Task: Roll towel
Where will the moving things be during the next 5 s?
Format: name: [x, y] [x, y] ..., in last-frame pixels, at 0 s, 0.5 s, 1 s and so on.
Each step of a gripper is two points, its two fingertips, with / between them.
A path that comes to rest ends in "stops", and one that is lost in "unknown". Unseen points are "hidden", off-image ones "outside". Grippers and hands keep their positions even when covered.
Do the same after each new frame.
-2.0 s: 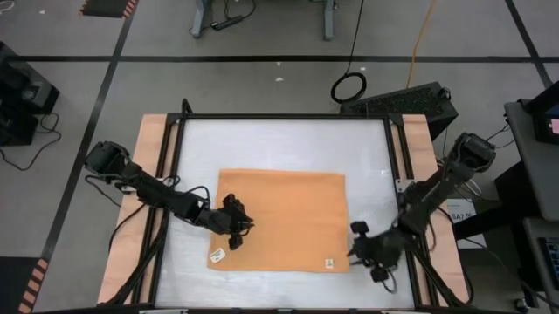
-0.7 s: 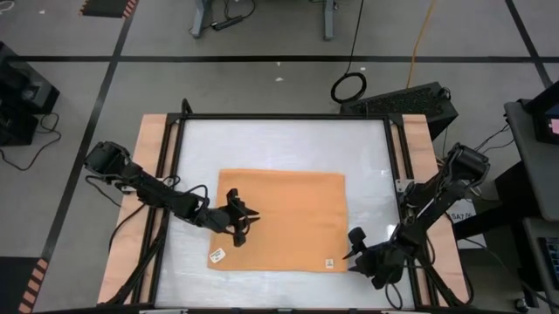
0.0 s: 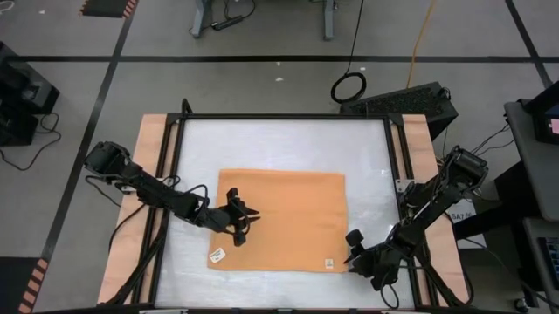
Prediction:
orange towel: [280, 220] [280, 220] [280, 220] [280, 219] [279, 217] [279, 215] [279, 213] stops
robot's left gripper: [260, 214]/[260, 218] [261, 214]/[262, 218] [260, 218]/[261, 225] [236, 247]/[235, 259] [226, 245]/[225, 258] [224, 252]/[223, 264] [227, 259]/[226, 272] [262, 218]/[265, 231] [298, 215]/[303, 237] [302, 217]/[307, 236] [304, 230]/[304, 231]
robot's right gripper: [348, 270]/[344, 263] [344, 267]/[344, 266] [343, 261]/[343, 261] [339, 247]/[339, 247] [338, 239]/[338, 239] [340, 226]/[340, 226] [341, 215]/[341, 215] [337, 206]/[337, 206] [338, 198]/[338, 198] stops

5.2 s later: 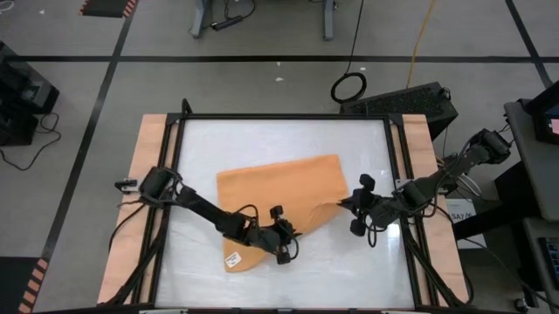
orange towel: [278, 209] [278, 207] [278, 205] [278, 201] stops
robot's left gripper: [301, 233]/[301, 233] [293, 241]/[293, 241] [291, 223]/[291, 223] [292, 211]/[292, 211] [271, 213]/[271, 225] [246, 208]/[248, 225] [221, 214]/[224, 227] [222, 234]/[222, 235] [223, 225]/[224, 230] [219, 226]/[221, 233] [222, 235]/[222, 236]
robot's right gripper: [338, 202]/[338, 202] [345, 227]/[345, 227] [344, 206]/[344, 206] [345, 204]/[345, 204] [345, 204]/[345, 204] [346, 206]/[346, 206] [346, 206]/[346, 206] [346, 209]/[346, 209] stops

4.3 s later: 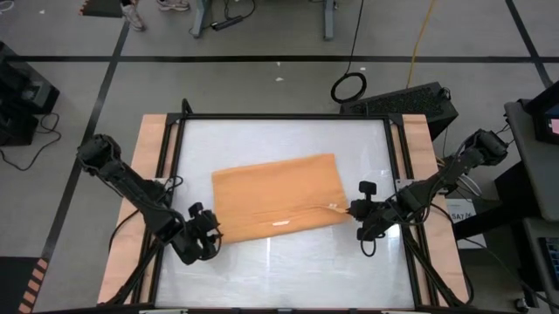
robot's left gripper: [220, 225]/[223, 235] [222, 235]/[223, 236] [223, 231]/[225, 237] [223, 237]/[224, 243] [225, 241]/[225, 241] [217, 222]/[217, 222] [219, 212]/[220, 215] [220, 203]/[224, 214] [221, 201]/[223, 216] [223, 205]/[224, 221] [222, 207]/[222, 222]

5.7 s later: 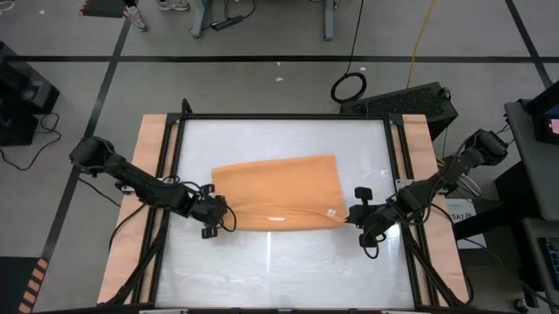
orange towel: [277, 194] [276, 196] [276, 197] [275, 197] [276, 206] [276, 206] [276, 200] [276, 205] [279, 226] stops
robot's left gripper: [221, 213]/[221, 215] [221, 216]/[222, 220] [224, 219]/[224, 224] [222, 226]/[222, 226] [220, 241]/[220, 241] [214, 217]/[214, 217] [213, 192]/[214, 192] [222, 239]/[222, 240] [217, 251]/[217, 252] [216, 234]/[216, 235] [216, 235]/[216, 236]
robot's right gripper: [345, 221]/[345, 221] [345, 220]/[345, 220] [344, 220]/[344, 220] [342, 216]/[342, 216] [348, 224]/[348, 224] [338, 197]/[338, 197] [338, 171]/[338, 171] [344, 215]/[344, 215] [346, 221]/[346, 221] [346, 202]/[346, 202] [342, 193]/[342, 193]

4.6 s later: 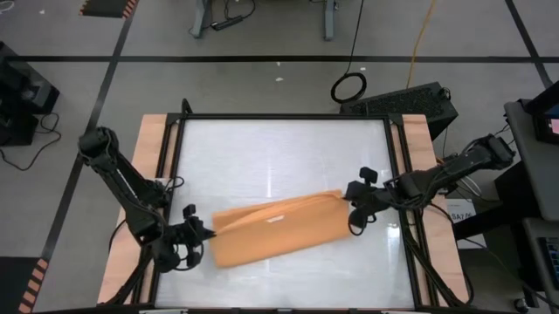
orange towel: [281, 229] [282, 227] [283, 226] [283, 225] [283, 224] [283, 224] [284, 223] [285, 222] [285, 220] [286, 217] [285, 214]
robot's left gripper: [216, 234]/[216, 235] [217, 233]/[217, 234] [218, 228]/[218, 229] [219, 225]/[219, 227] [214, 216]/[218, 225] [210, 218]/[215, 226] [208, 220]/[210, 224] [218, 211]/[220, 215] [213, 208]/[215, 212] [226, 218]/[228, 222] [229, 218]/[230, 222]
robot's right gripper: [344, 197]/[344, 197] [343, 192]/[343, 192] [340, 193]/[340, 193] [340, 191]/[340, 191] [339, 191]/[339, 191] [339, 191]/[339, 191] [339, 189]/[339, 189] [337, 189]/[337, 189] [337, 182]/[337, 182] [337, 179]/[337, 179] [340, 170]/[340, 170]

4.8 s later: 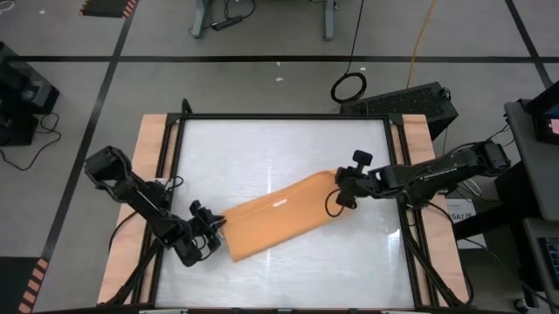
orange towel: [286, 215] [282, 214] [278, 213] [275, 212] stops
robot's left gripper: [224, 218]/[226, 222] [238, 221]/[239, 225] [231, 220]/[232, 223] [212, 213]/[213, 217] [221, 218]/[221, 222] [219, 219]/[219, 223] [219, 219]/[219, 223] [219, 219]/[219, 223] [223, 210]/[224, 214] [263, 215]/[264, 220] [305, 218]/[305, 222]
robot's right gripper: [339, 173]/[339, 173] [340, 168]/[340, 168] [339, 175]/[339, 175] [328, 181]/[328, 181] [329, 177]/[329, 177] [334, 172]/[336, 169] [322, 188]/[325, 179] [319, 194]/[319, 194] [320, 197]/[320, 197] [311, 187]/[311, 186] [312, 181]/[312, 181]

